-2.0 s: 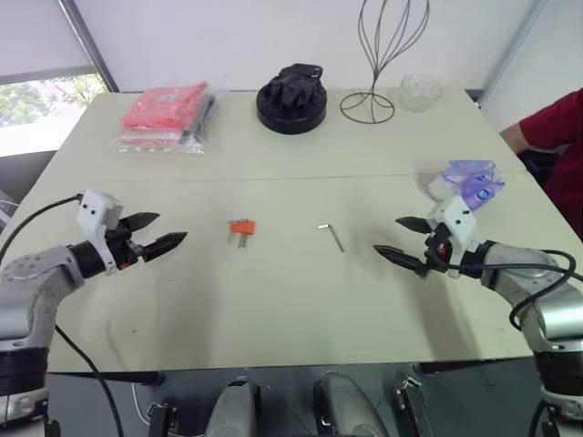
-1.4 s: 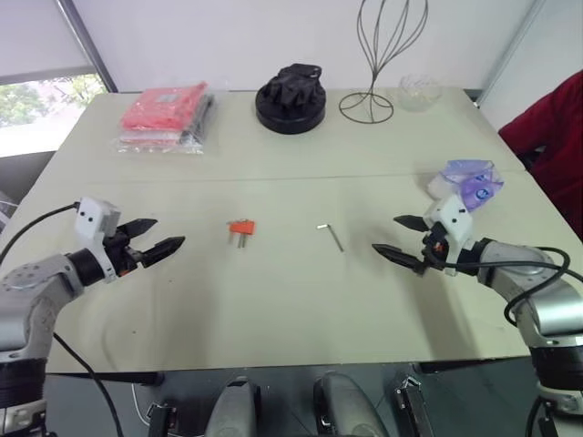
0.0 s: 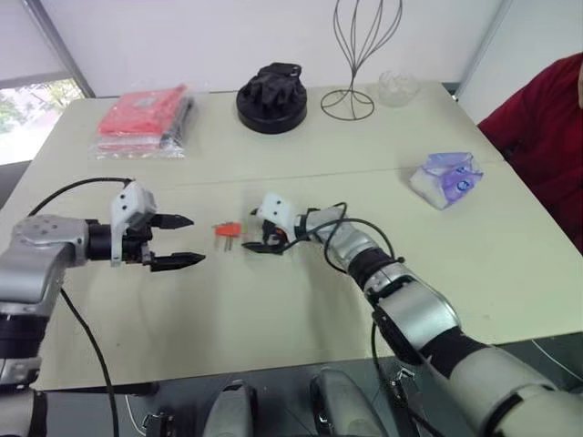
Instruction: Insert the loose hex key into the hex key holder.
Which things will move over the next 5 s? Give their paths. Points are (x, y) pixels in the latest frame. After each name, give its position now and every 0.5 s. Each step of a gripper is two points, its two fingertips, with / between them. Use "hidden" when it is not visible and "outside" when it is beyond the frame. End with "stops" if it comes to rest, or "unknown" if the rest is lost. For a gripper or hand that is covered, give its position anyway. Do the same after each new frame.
orange hex key holder: (228, 232) (230, 231) (233, 231) (230, 231) (230, 231) (230, 231) (228, 232) (227, 229) (242, 190) (249, 162) (251, 163)
left gripper: (194, 223)/(206, 257) (195, 237)/(213, 269) (191, 238)/(211, 269) (193, 238)/(212, 269) (192, 242)/(211, 273) (191, 246)/(210, 277) (189, 247)/(210, 278) (189, 243)/(211, 273) (216, 195)/(236, 219) (253, 158)/(268, 176) (256, 158)/(270, 174)
right gripper: (250, 213)/(241, 245) (235, 218)/(222, 247) (217, 189)/(203, 219) (239, 208)/(228, 238) (241, 212)/(231, 241) (246, 212)/(235, 239) (243, 217)/(231, 241) (238, 221)/(233, 235) (250, 181)/(250, 196) (257, 150)/(260, 170) (260, 150)/(262, 171)

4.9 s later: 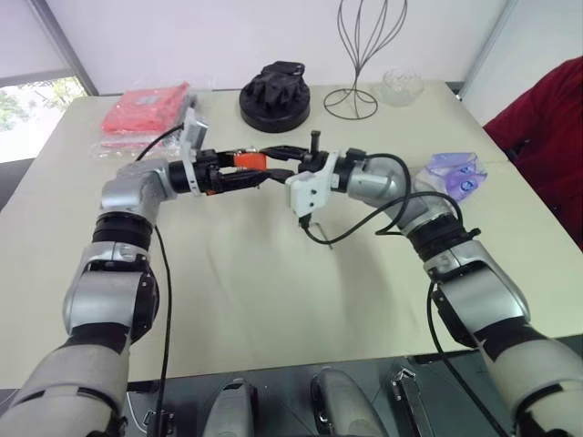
orange hex key holder: (251, 163) (252, 163) (252, 163) (255, 171) (256, 172) (256, 173) (257, 184) (261, 213) (265, 233) (264, 235) (280, 189)
silver hex key: (322, 233) (322, 233) (322, 233) (322, 233) (322, 233) (322, 233) (324, 233) (327, 234) (329, 234) (330, 230) (315, 137)
left gripper: (255, 157)/(271, 175) (259, 160)/(269, 170) (261, 161)/(268, 168) (257, 157)/(268, 167) (258, 162)/(267, 169) (259, 166)/(266, 172) (260, 178)/(266, 184) (263, 207)/(270, 215) (266, 228)/(273, 236) (266, 230)/(273, 238) (282, 184)/(289, 190)
right gripper: (260, 150)/(261, 171) (260, 150)/(262, 170) (261, 149)/(263, 169) (263, 159)/(265, 177) (263, 159)/(266, 178) (264, 159)/(267, 180) (280, 170)/(279, 202) (318, 201)/(306, 231) (335, 219)/(322, 241) (323, 224)/(321, 229) (313, 126)/(309, 130)

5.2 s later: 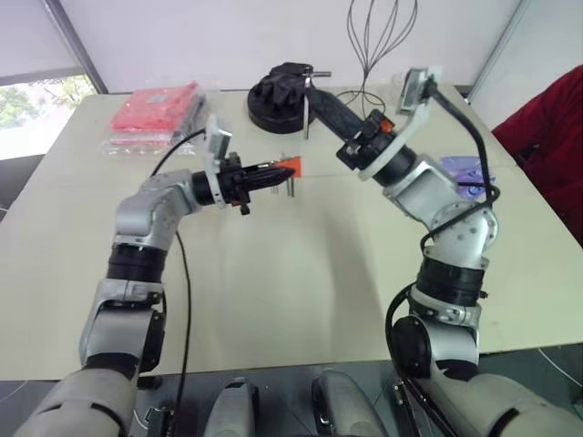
orange hex key holder: (286, 170) (297, 168) (295, 171) (294, 171) (292, 170) (289, 170) (293, 163) (303, 152) stops
silver hex key: (309, 99) (303, 122) (311, 125) (309, 127) (308, 130) (311, 133) (319, 125) (327, 107) (324, 111) (321, 114) (319, 122)
left gripper: (289, 166)/(295, 171) (299, 164)/(306, 169) (298, 166)/(305, 171) (296, 166)/(304, 171) (294, 166)/(302, 171) (292, 165)/(300, 171) (297, 158)/(304, 164) (307, 148)/(315, 153) stops
right gripper: (309, 86)/(304, 90) (303, 108)/(299, 111) (312, 111)/(307, 113) (311, 113)/(307, 116) (310, 117)/(306, 119) (313, 123)/(308, 124) (319, 120)/(306, 120) (330, 98)/(303, 103) (327, 99)/(308, 103) (323, 99)/(313, 102) (323, 103)/(315, 107)

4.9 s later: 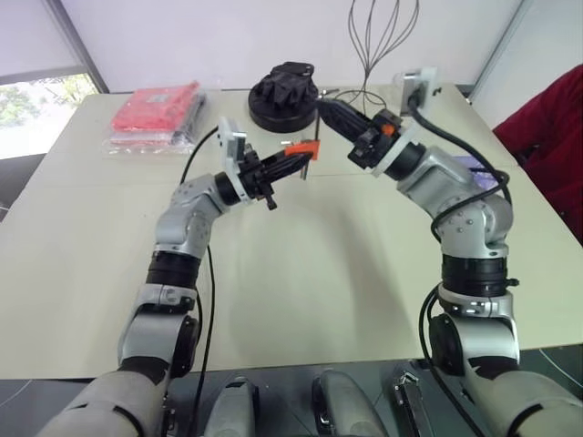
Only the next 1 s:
orange hex key holder: (302, 154) (303, 147) (251, 219)
silver hex key: (320, 116) (318, 147) (261, 220)
left gripper: (305, 150)/(312, 155) (307, 142)/(314, 147) (253, 216)/(261, 219)
right gripper: (322, 99)/(316, 102) (329, 117)/(311, 128) (346, 160)/(329, 177)

